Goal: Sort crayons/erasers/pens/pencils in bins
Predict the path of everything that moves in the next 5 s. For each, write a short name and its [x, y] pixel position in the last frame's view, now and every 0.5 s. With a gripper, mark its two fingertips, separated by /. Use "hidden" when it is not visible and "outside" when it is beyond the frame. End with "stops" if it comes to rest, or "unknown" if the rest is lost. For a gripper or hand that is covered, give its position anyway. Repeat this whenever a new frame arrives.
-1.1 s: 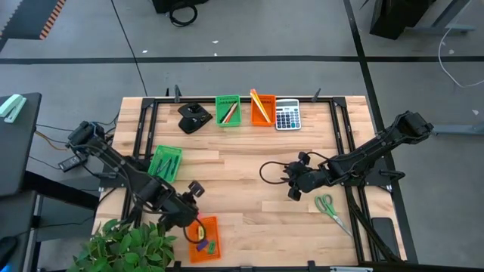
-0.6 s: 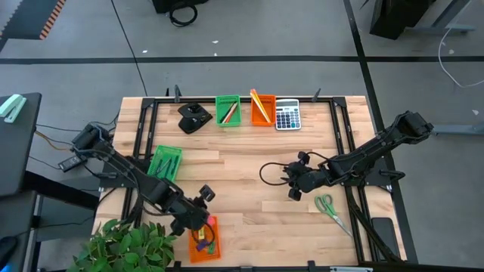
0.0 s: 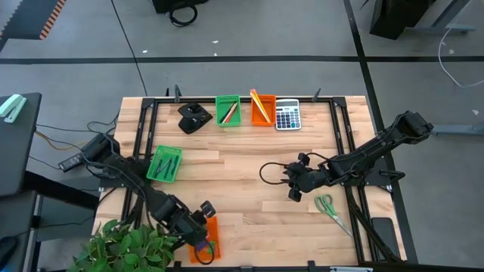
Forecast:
robot's left gripper: [206, 226]/[202, 230] [210, 224]/[203, 231] [213, 215]/[209, 224] [253, 201]/[252, 207] [258, 189]/[257, 192] [262, 180]/[262, 181] [264, 175]/[264, 175] [260, 162]/[260, 162] [252, 154]/[252, 154] [222, 143]/[222, 143] [199, 137]/[199, 137]
robot's right gripper: [281, 180]/[283, 173] [279, 187]/[281, 181] [280, 191]/[282, 185] [275, 180]/[278, 175] [275, 179]/[278, 173] [270, 169]/[273, 163] [269, 168]/[269, 167] [274, 164]/[274, 164] [285, 153]/[285, 153] [293, 145]/[293, 145] [296, 144]/[296, 144]

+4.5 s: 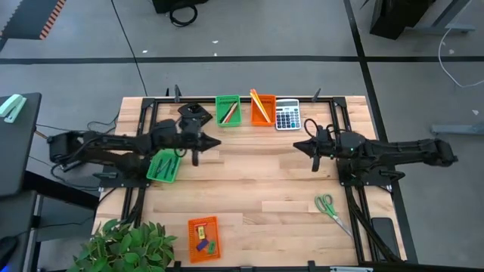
robot's left gripper: [222, 143]/[222, 143] [199, 137]/[199, 137] [200, 143]/[200, 144] [191, 150]/[191, 150] [187, 150]/[186, 150] [186, 156]/[186, 156] [190, 156]/[190, 156] [189, 160]/[189, 160] stops
robot's right gripper: [293, 145]/[293, 145] [296, 144]/[296, 144] [299, 152]/[299, 152] [301, 157]/[301, 157] stops

